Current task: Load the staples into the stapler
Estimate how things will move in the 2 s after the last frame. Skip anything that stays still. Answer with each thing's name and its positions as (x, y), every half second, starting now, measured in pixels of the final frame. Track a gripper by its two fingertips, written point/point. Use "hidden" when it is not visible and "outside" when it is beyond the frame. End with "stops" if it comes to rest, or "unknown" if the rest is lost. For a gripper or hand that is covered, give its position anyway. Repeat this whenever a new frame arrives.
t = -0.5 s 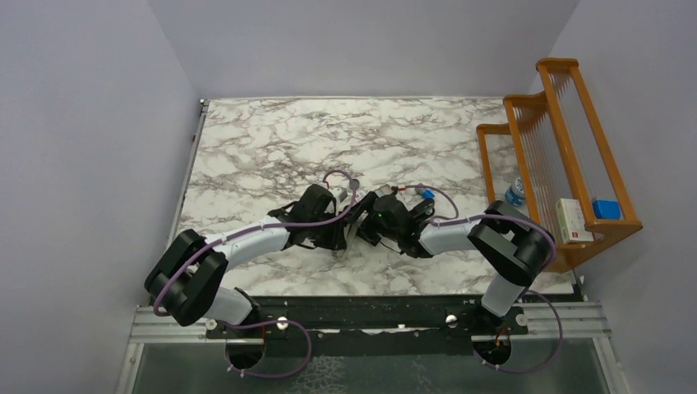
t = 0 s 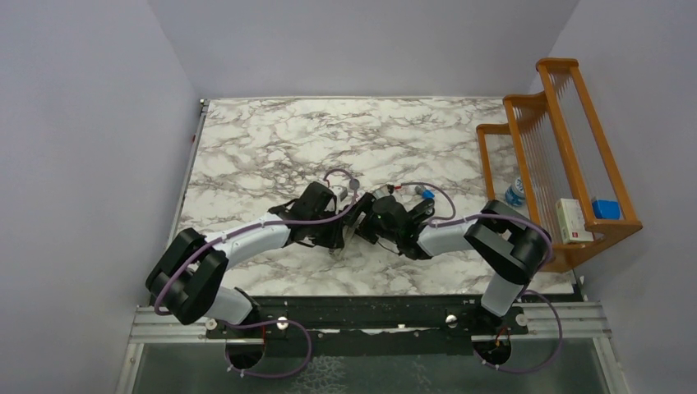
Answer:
robot's left gripper: (337, 244)/(344, 246) (328, 235)/(334, 239) (320, 214)/(339, 237) (300, 174)/(332, 188) (242, 189)/(277, 179)
robot's right gripper: (338, 215)/(353, 227) (362, 212)/(381, 218) (379, 203)/(403, 196) (399, 175)/(432, 169) (410, 172)/(447, 166)

